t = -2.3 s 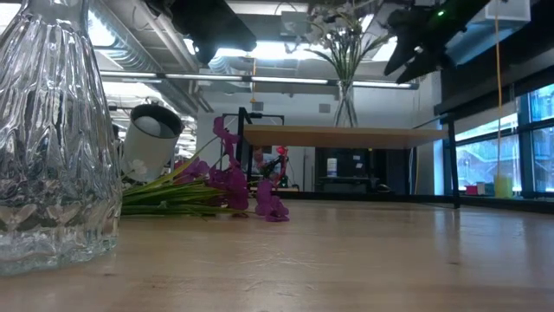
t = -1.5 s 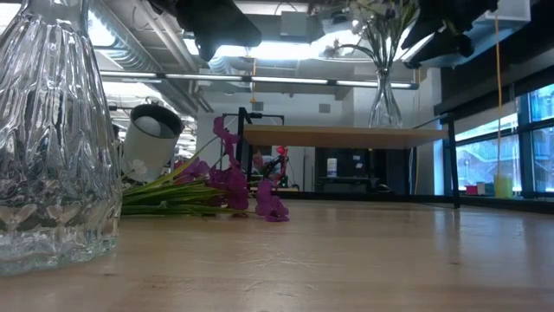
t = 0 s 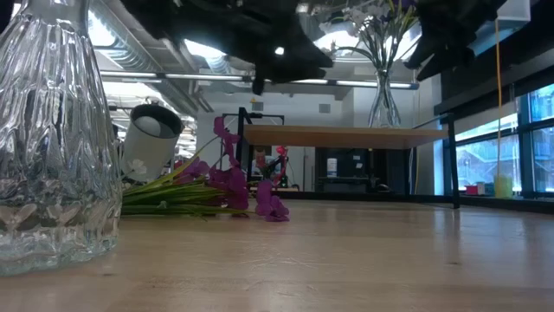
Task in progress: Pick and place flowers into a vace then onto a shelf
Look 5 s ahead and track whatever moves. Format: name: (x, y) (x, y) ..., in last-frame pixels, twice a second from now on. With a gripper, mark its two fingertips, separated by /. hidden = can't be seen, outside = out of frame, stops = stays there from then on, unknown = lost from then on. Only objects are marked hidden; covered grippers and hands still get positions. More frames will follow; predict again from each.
small clear glass vase: (384, 101) (387, 101) (391, 101) (393, 101) stops
white and violet bouquet: (380, 36) (386, 35) (392, 35) (398, 34) stops
robot's left gripper: (328, 74)/(335, 65) (375, 86)/(383, 78) (369, 92)/(376, 85) (366, 93)/(374, 87) (376, 71)/(383, 63) (402, 77)/(411, 70) (403, 101)/(412, 96) (390, 113)/(399, 109) (387, 114)/(396, 111) stops
robot's right gripper: (412, 74)/(422, 85) (424, 77)/(432, 91) (445, 79)/(450, 94) (454, 69)/(458, 86) (453, 69)/(458, 86) (451, 66)/(456, 84) (442, 60)/(447, 79) (440, 59)/(445, 78) (449, 40)/(450, 66) outside/(475, 26) outside

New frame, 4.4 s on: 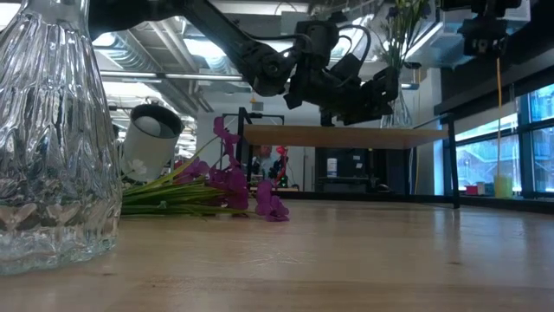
robot's left gripper: (384, 115)/(393, 111) (384, 116)/(393, 113) (382, 117)/(391, 113) (376, 107)/(384, 104) outside outside outside (125, 91)/(128, 80) (90, 166)/(93, 164) (64, 187)/(66, 193) (88, 201)/(96, 206)
robot's right gripper: outside/(467, 37) outside/(475, 5) outside outside/(515, 13) (510, 14)/(498, 41) (470, 21)/(454, 49) (456, 16)/(432, 46) (454, 16)/(431, 47) (439, 34)/(422, 62) (431, 46)/(416, 73) (430, 45)/(416, 73)

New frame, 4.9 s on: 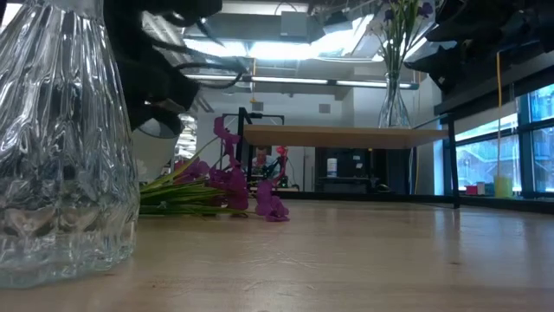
magenta flower bunch: (196, 184) (202, 184) (216, 103) (231, 22) hidden hidden hidden hidden hidden hidden hidden
robot's left gripper: (83, 196)/(90, 201) (93, 227)/(98, 233) (112, 218)/(112, 219) (219, 61)/(220, 60) outside outside outside outside outside outside outside
robot's right gripper: (430, 45)/(416, 73) (431, 46)/(416, 73) (431, 46)/(416, 74) (431, 48)/(417, 76) (431, 48)/(417, 75) (431, 48)/(417, 75) (423, 40)/(411, 68) (412, 51)/(406, 78) (406, 60)/(403, 86) (392, 59)/(390, 85) (390, 62)/(388, 88)

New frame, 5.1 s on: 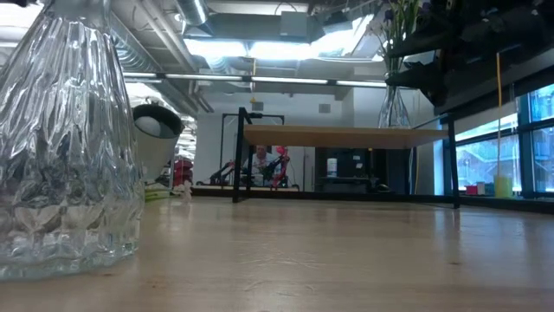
large ribbed glass vase: (63, 135) (57, 135) (74, 137) (81, 137) (85, 138) (84, 138) (86, 137) (102, 134) (112, 133) (111, 137) (111, 139)
magenta flower bunch: hidden (86, 7) (90, 12) (98, 14) (104, 17) (103, 22) (104, 26) (118, 23) (127, 24) (128, 28) (129, 30)
robot's left gripper: outside outside outside outside outside outside outside (120, 8)/outside outside (107, 126)/(81, 104) (110, 173)/(117, 160)

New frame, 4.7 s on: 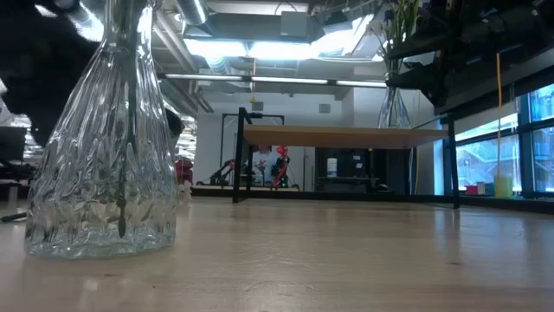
white flower bunch: (126, 191) (126, 191) (126, 191) (126, 191) (125, 191) (122, 190) (120, 183) (157, 152) (195, 121) (124, 10) (124, 12)
robot's left gripper: (97, 176)/(94, 165) (134, 136)/(140, 124) (139, 125)/(147, 121) (106, 137)/(123, 133) (92, 172)/(115, 175) (95, 205)/(120, 210) (94, 206)/(114, 210) (104, 208)/(105, 209) (189, 129)/(189, 129) outside outside
robot's right gripper: (390, 64)/(388, 89) (393, 65)/(389, 88) (397, 65)/(391, 88) (398, 65)/(390, 87) (398, 65)/(390, 87) (399, 66)/(391, 88) (401, 68)/(392, 89) (401, 68)/(392, 89) (410, 56)/(397, 82) outside/(387, 21) outside

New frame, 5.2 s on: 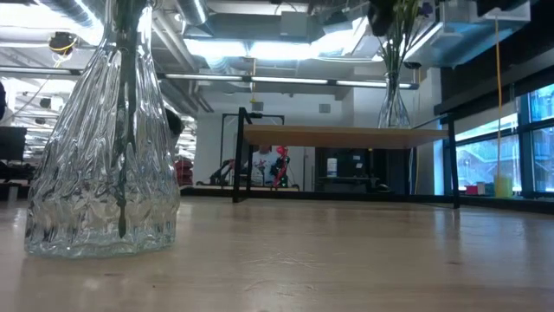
large ribbed glass vase: (111, 139) (111, 139) (111, 139) (111, 139) (111, 139) (111, 139) (111, 139) (100, 138) (72, 136) (67, 135) (67, 135)
magenta flower bunch: (129, 30) (129, 30) (129, 30) (129, 30) (129, 30) (129, 30) (129, 30) (120, 28) (96, 23) (92, 22) (92, 22)
white flower bunch: (124, 13) (124, 16) (124, 17) (124, 17) (124, 17) (124, 17) (124, 17) (114, 15) (91, 10) (87, 9) (87, 9)
robot's left gripper: outside outside outside outside outside outside (279, 8)/outside (205, 29)/(205, 29) (147, 68)/(147, 68) (170, 43)/(172, 40) (138, 27)/(139, 26)

